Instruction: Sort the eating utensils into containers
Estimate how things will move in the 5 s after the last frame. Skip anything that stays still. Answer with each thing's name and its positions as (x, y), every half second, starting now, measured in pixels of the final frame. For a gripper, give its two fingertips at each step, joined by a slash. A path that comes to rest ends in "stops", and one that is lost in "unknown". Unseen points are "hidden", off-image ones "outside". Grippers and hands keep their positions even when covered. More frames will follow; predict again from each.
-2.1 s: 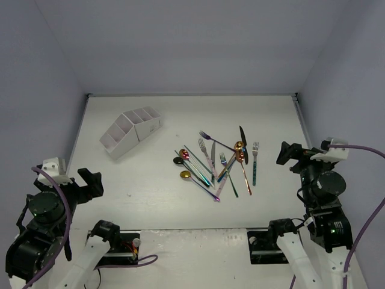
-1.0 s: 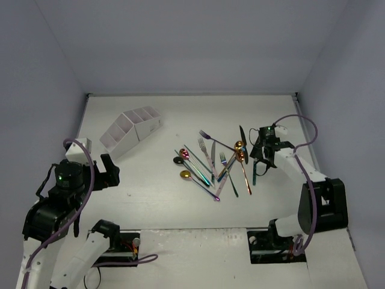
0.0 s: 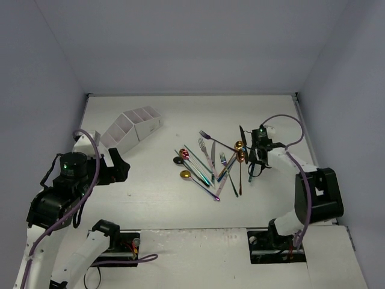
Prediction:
silver fork with teal handle: (253, 161) (224, 141) (200, 140) (187, 144) (170, 139) (116, 112) (112, 113) (115, 118) (115, 122) stops
robot's left gripper: (105, 167)/(130, 165) (138, 134)/(158, 133) (170, 122)/(190, 125) (173, 122)/(176, 122) (149, 115)/(151, 115) (95, 91)/(98, 91) (102, 94)/(104, 94) (103, 104)/(112, 104) (90, 101)/(112, 98) (122, 138)/(143, 136) (143, 141)/(162, 140)
robot's right gripper: (253, 160)/(256, 161) (219, 135)/(222, 133) (190, 145)/(193, 143) (185, 146)/(188, 144) (177, 152)/(194, 135) (197, 150)/(218, 136) (204, 150)/(225, 139) (209, 155)/(230, 147) (206, 160)/(221, 154) (205, 157)/(210, 156) (201, 151)/(203, 150)

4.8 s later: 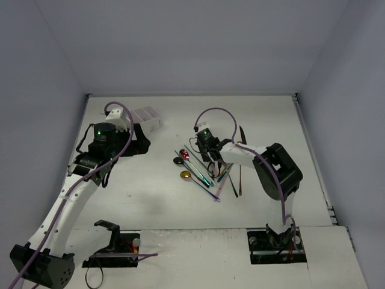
silver fork with pink handle: (208, 158) (189, 146) (166, 134) (144, 121) (122, 109) (112, 111) (115, 117) (117, 119) hidden hidden hidden
robot's left gripper: (129, 144)/(149, 142) (156, 136)/(174, 136) (169, 130)/(175, 130) (167, 129)/(169, 129) (111, 92)/(113, 92) (98, 93)/(101, 93) (103, 101)/(111, 101) (91, 96)/(113, 93) (116, 134)/(137, 133) (116, 141)/(137, 140) (118, 141)/(139, 141)
robot's right gripper: (206, 156)/(208, 155) (186, 144)/(188, 143) (177, 153)/(179, 151) (172, 154)/(184, 145) (202, 141)/(224, 134) (215, 146)/(236, 141) (218, 151)/(239, 148) (228, 157)/(243, 157) (228, 171)/(238, 171) (226, 178)/(234, 177) (222, 177)/(226, 177)

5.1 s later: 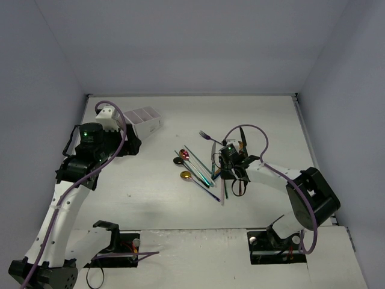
iridescent green fork: (224, 176) (216, 171) (196, 154) (192, 152) (183, 149) (159, 139) (136, 129) (117, 121) hidden hidden hidden
purple fork: (218, 141) (218, 141) hidden hidden hidden hidden hidden (218, 141) (218, 141) (213, 132) (205, 119)
robot's left gripper: (120, 142)/(140, 142) (125, 143)/(145, 143) (156, 134)/(173, 136) (176, 130)/(185, 132) (173, 124)/(175, 124) (101, 86)/(103, 86) (103, 96)/(105, 96) (94, 97)/(113, 93) (118, 126)/(137, 124) (127, 139)/(146, 139) (131, 140)/(149, 141)
robot's right gripper: (223, 176)/(224, 176) (220, 176)/(222, 176) (195, 156)/(196, 155) (189, 153)/(191, 152) (182, 156)/(195, 147) (200, 153)/(218, 144) (203, 155)/(222, 147) (213, 148)/(231, 142) (223, 144)/(234, 139) (223, 145)/(227, 142) (221, 133)/(223, 132)

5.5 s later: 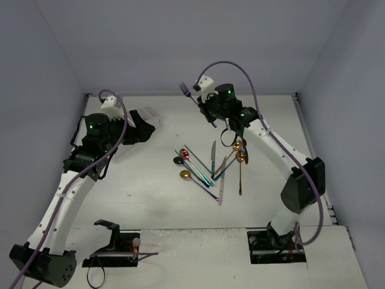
purple fork: (198, 105) (184, 118) (170, 132) (168, 134) (149, 127) (117, 108) (116, 113) (120, 117) stops
robot's left gripper: (137, 130)/(154, 128) (149, 127)/(167, 126) (147, 124)/(161, 122) (156, 117)/(160, 116) (145, 112)/(147, 111) (104, 91)/(106, 90) (102, 97)/(105, 96) (90, 100)/(107, 94) (95, 116)/(115, 110) (113, 157)/(131, 152) (125, 162)/(142, 157)
robot's right gripper: (200, 112)/(202, 111) (176, 141)/(178, 140) (171, 141)/(173, 140) (170, 142)/(171, 141) (165, 149)/(181, 136) (192, 148)/(210, 137) (199, 151)/(218, 141) (210, 152)/(230, 147) (223, 156)/(243, 157) (222, 166)/(238, 167) (220, 172)/(234, 173)

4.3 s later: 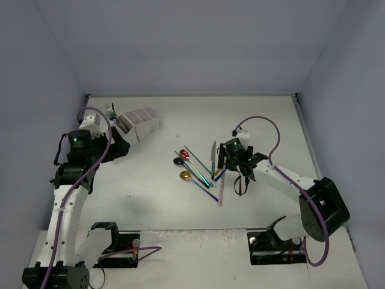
knife with pink handle: (223, 181) (223, 181) (223, 181) (224, 181) (227, 174) (216, 162) (193, 159) (175, 158) (169, 156) (157, 154) (112, 135)
gold spoon: (228, 158) (228, 158) (228, 158) (228, 158) (227, 157) (224, 153) (222, 151) stops
iridescent blue utensil: (230, 164) (230, 164) (230, 164) (230, 164) (229, 162) (227, 158) (226, 156) stops
robot's left gripper: (110, 150)/(129, 144) (120, 162)/(138, 157) (126, 160)/(144, 156) (128, 159)/(146, 154) (128, 159)/(146, 154) (128, 159)/(145, 154) (139, 152)/(155, 148) (153, 146)/(168, 141) (162, 145)/(165, 144) (156, 142)/(158, 141) (95, 123)/(97, 122)
robot's right gripper: (222, 162)/(239, 164) (222, 168)/(236, 169) (219, 178)/(231, 178) (221, 183)/(226, 183) (226, 178)/(229, 178) (215, 165)/(218, 165) (189, 162)/(192, 161) (172, 163)/(174, 162) (169, 161)/(171, 159) (163, 161)/(178, 151) (188, 152)/(207, 143)

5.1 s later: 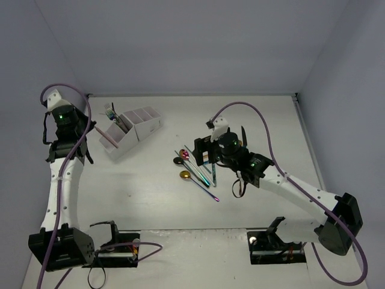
knife with teal handle: (214, 163) (214, 163) (214, 163) (214, 163) (214, 163) (214, 163) (214, 163) (212, 160) (189, 156) (170, 159) (155, 153)
robot's left gripper: (86, 119)/(88, 118) (85, 118)/(86, 117) (93, 123)/(95, 122) (88, 129)/(101, 121) (83, 127)/(103, 116) (123, 159)/(142, 154) (123, 160)/(142, 155) (123, 160)/(142, 155) (126, 160)/(144, 154) (142, 152)/(158, 146) (157, 144)/(159, 143)
robot's right gripper: (193, 153)/(212, 145) (198, 155)/(217, 147) (200, 157)/(219, 149) (203, 158)/(222, 151) (215, 159)/(233, 158) (211, 167)/(224, 166) (213, 167)/(219, 167) (214, 166)/(217, 165) (189, 160)/(191, 159) (167, 166)/(169, 165) (164, 164)/(166, 162)

